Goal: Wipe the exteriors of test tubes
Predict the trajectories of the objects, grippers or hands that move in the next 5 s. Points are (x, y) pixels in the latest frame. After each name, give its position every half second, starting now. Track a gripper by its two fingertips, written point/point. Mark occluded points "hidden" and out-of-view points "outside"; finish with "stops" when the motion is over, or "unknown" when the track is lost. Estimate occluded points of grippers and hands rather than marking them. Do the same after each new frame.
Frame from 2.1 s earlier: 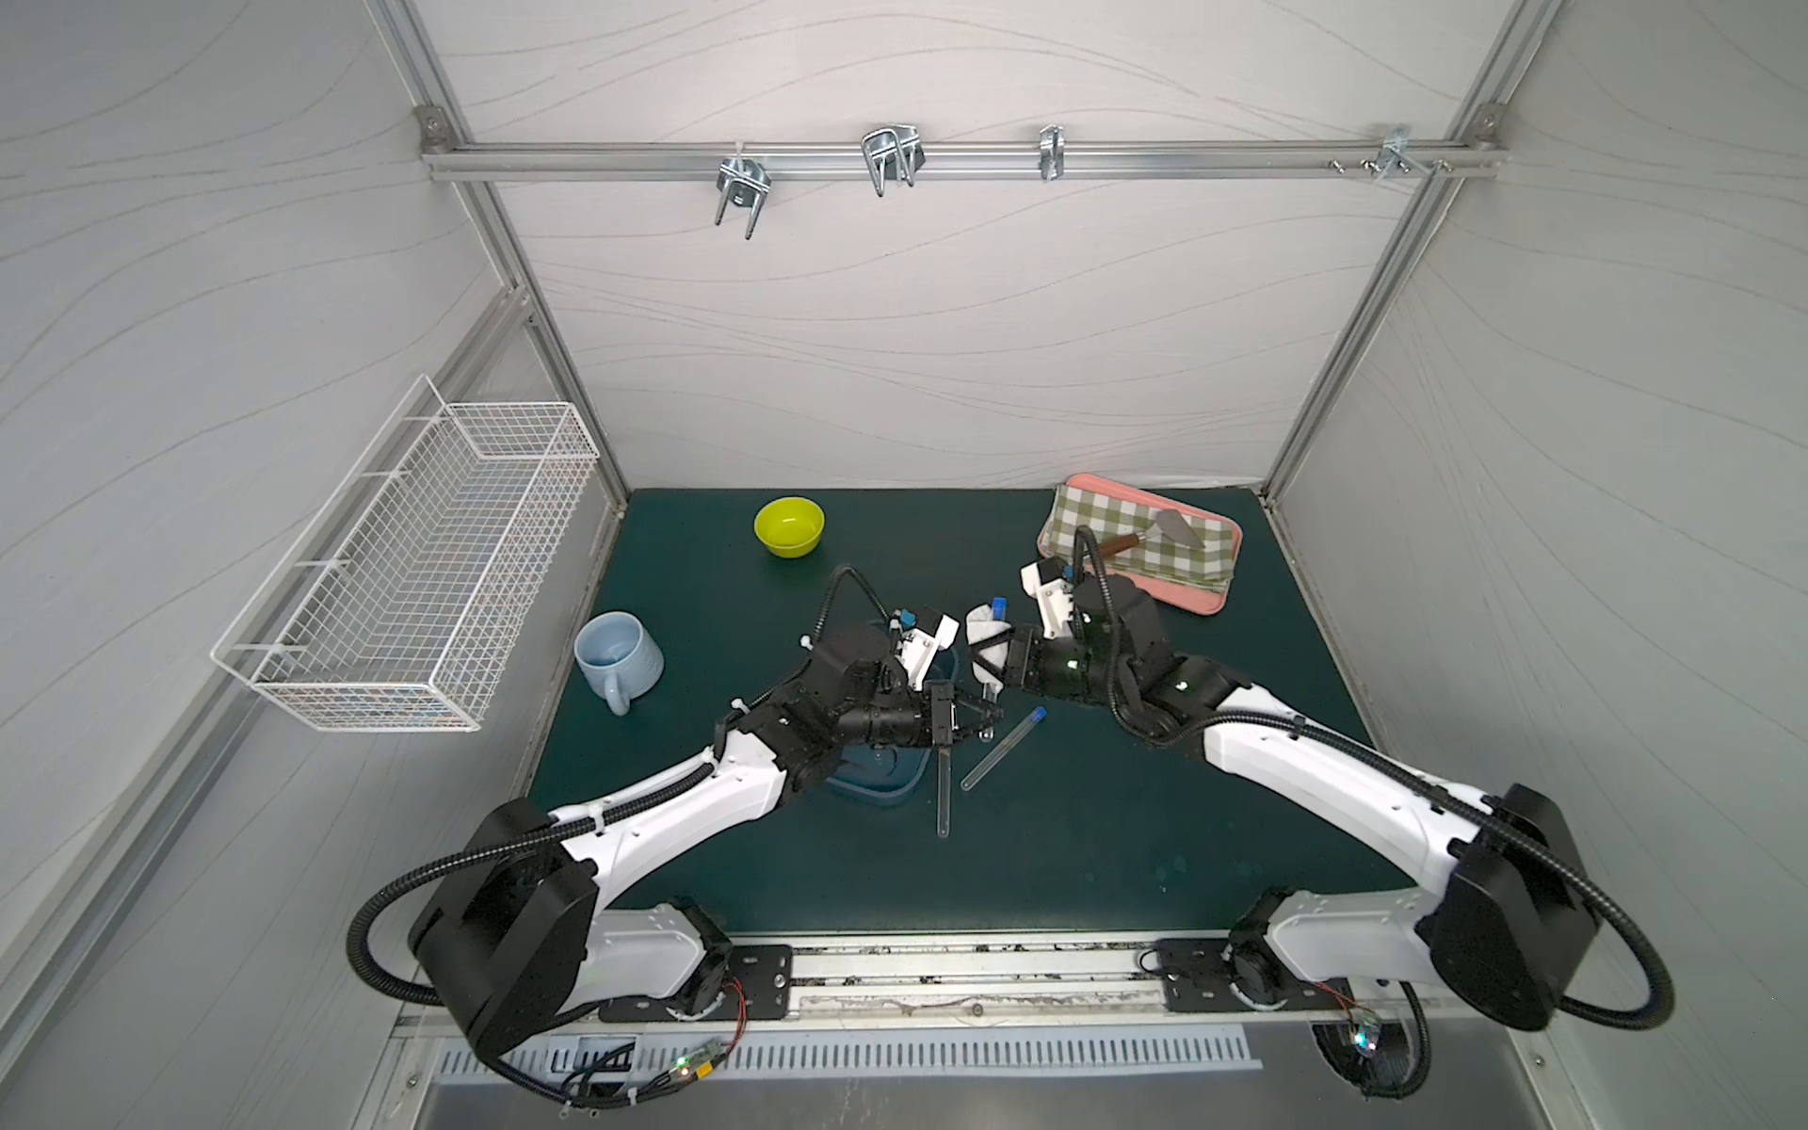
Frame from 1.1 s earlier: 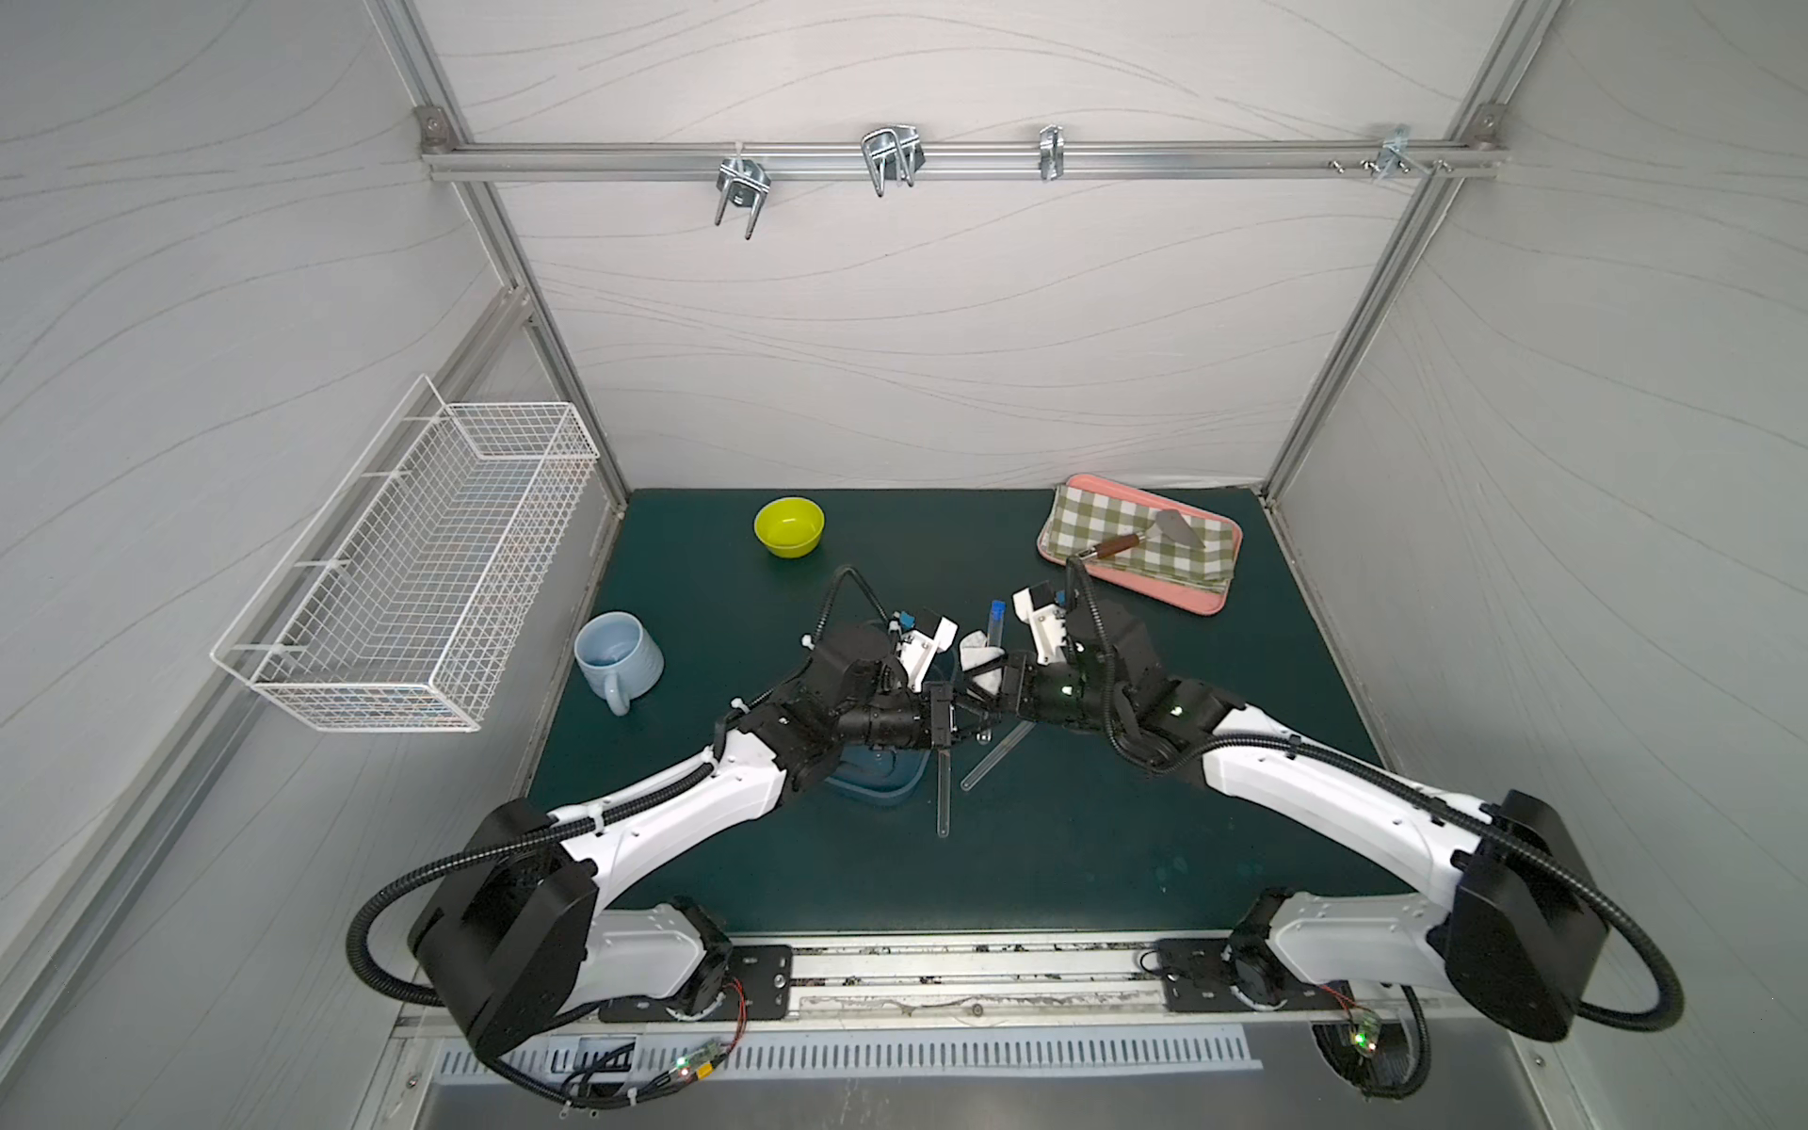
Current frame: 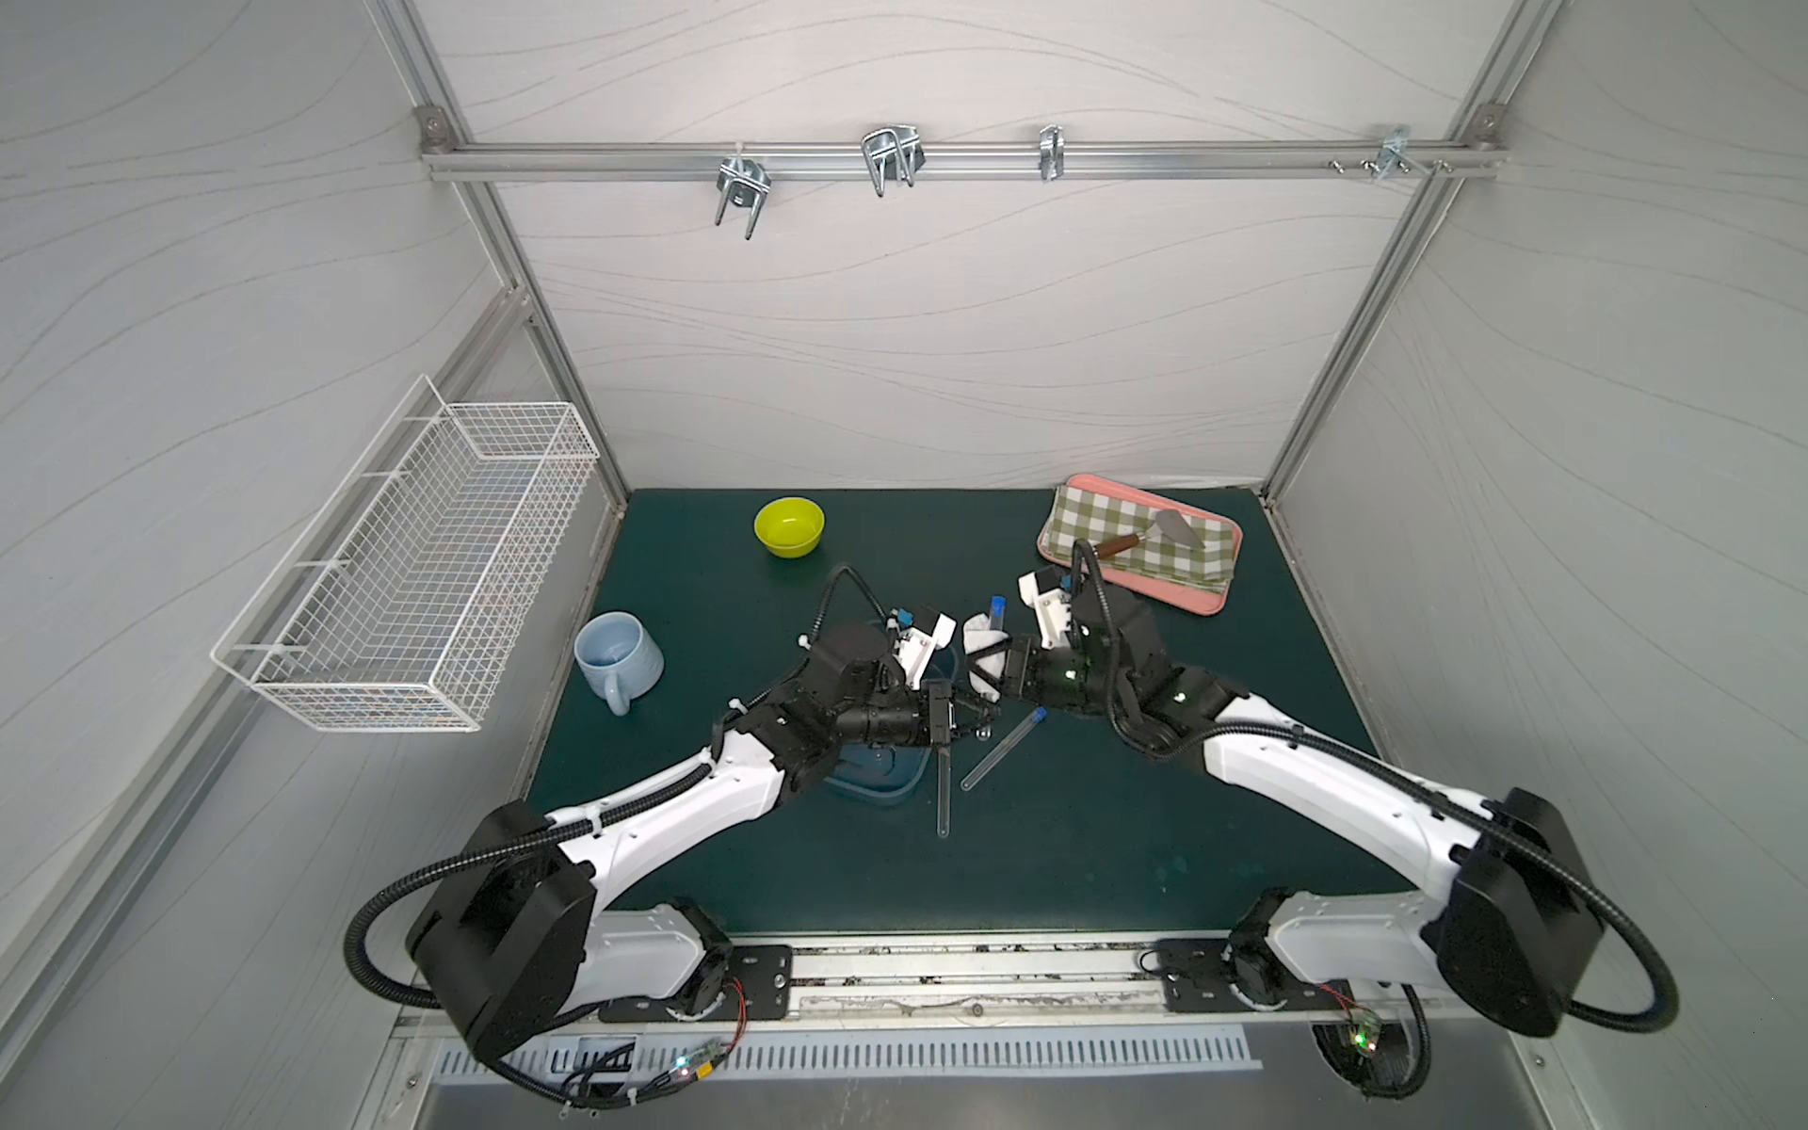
blue-capped test tube: (989, 667) (989, 669) (986, 664) (983, 656) (983, 669) (981, 664) (990, 675) (1000, 709) (990, 729) (984, 741) (973, 743)
white wipe: (983, 650) (981, 639) (983, 618) (986, 595) (982, 626) (972, 650) (978, 662) (989, 700) (979, 718) (970, 728) (962, 731)
left gripper: (994, 706)/(994, 720) (994, 708)/(994, 722) (994, 703)/(994, 716) (994, 696)/(994, 707) (994, 709)/(994, 723) (988, 703)/(988, 718) (969, 688)/(968, 710) (933, 656)/(930, 676) (955, 668)/(952, 688) stops
right gripper: (966, 655)/(969, 672) (964, 643)/(967, 660) (966, 621)/(969, 638) (969, 598)/(972, 615) (965, 632)/(968, 649) (955, 658)/(958, 675) (964, 670)/(965, 686) (974, 706)/(977, 723) (962, 726)/(965, 743) (953, 739)/(956, 753) (945, 738)/(947, 754)

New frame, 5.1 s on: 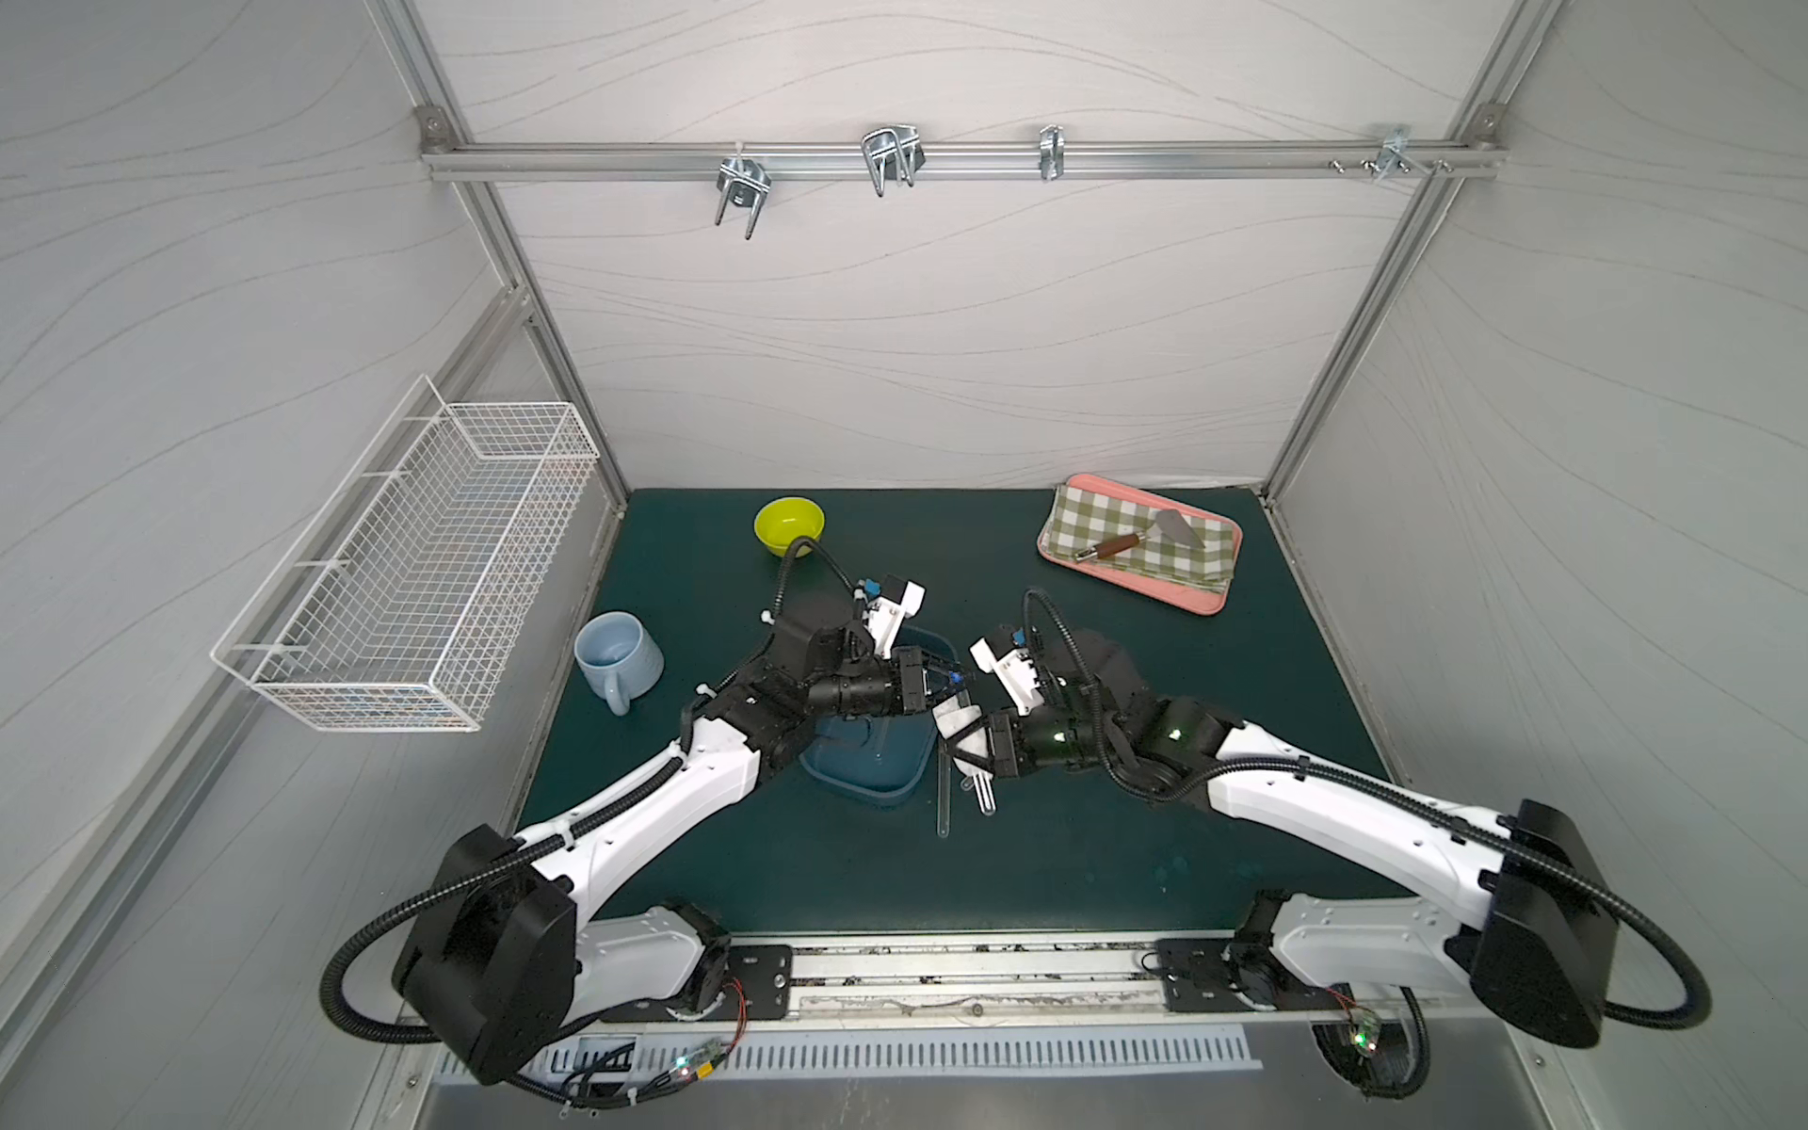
right gripper: (944, 737)/(946, 754) (941, 722)/(944, 737) (938, 700)/(940, 714) (936, 704)/(939, 718) (935, 709)/(938, 723) (935, 774)/(941, 788) (929, 701)/(932, 715) (933, 757)/(938, 771) (924, 709)/(927, 726) (924, 741)/(927, 756) (921, 740)/(924, 755)

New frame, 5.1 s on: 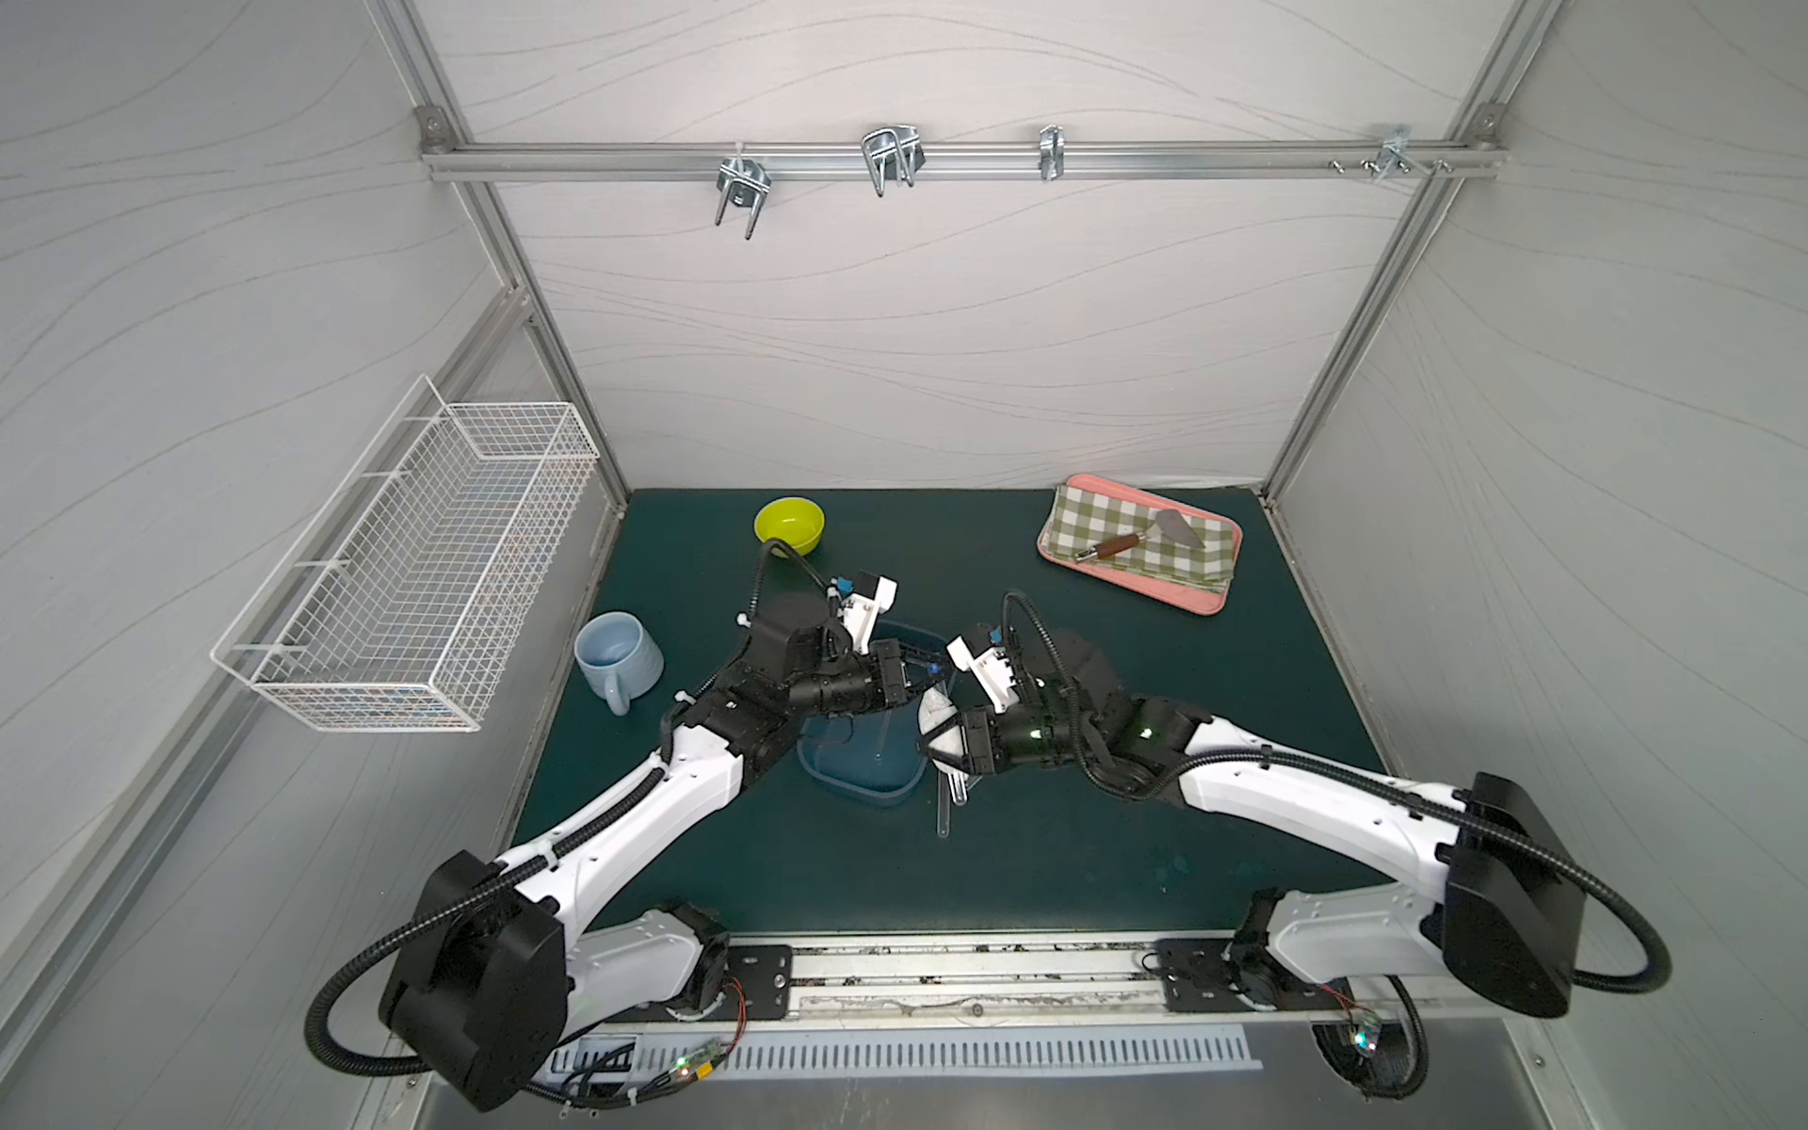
right gripper: (921, 737)/(924, 751) (921, 720)/(924, 737) (921, 709)/(921, 732) (927, 712)/(930, 731) (940, 708)/(942, 723) (936, 705)/(939, 719) (925, 698)/(928, 712) (919, 692)/(922, 706) (914, 703)/(917, 718) (910, 683)/(913, 702) (914, 679)/(917, 697)

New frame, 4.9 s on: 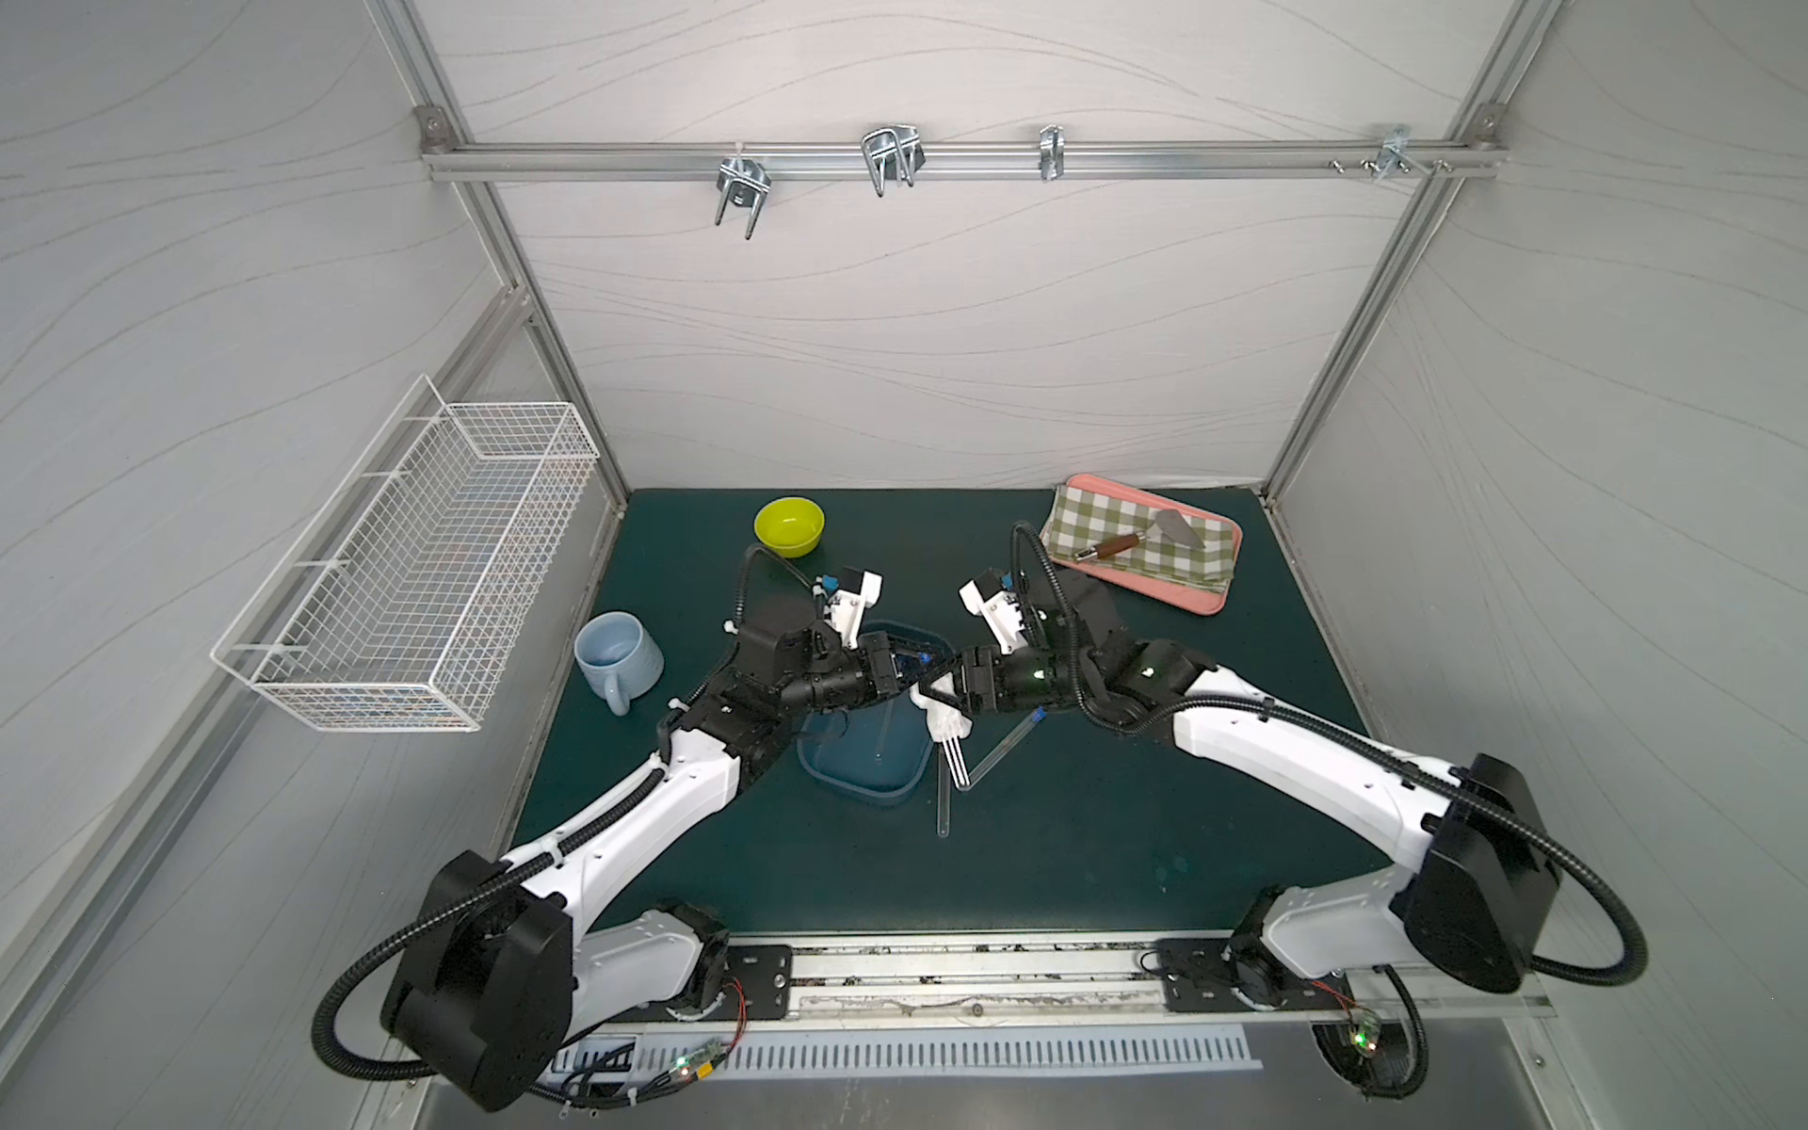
white wipe: (941, 709) (941, 714) (941, 717) (939, 718) (936, 720) (935, 720) (934, 720) (934, 728) (941, 765) (935, 695) (946, 763)
right gripper: (915, 678)/(918, 695) (908, 687)/(913, 707) (909, 692)/(915, 711) (914, 691)/(920, 710) (920, 690)/(926, 708) (923, 696)/(928, 713) (919, 706)/(925, 723) (916, 716)/(922, 733) (921, 765)/(929, 782) (913, 681)/(915, 698) (927, 757)/(932, 774)

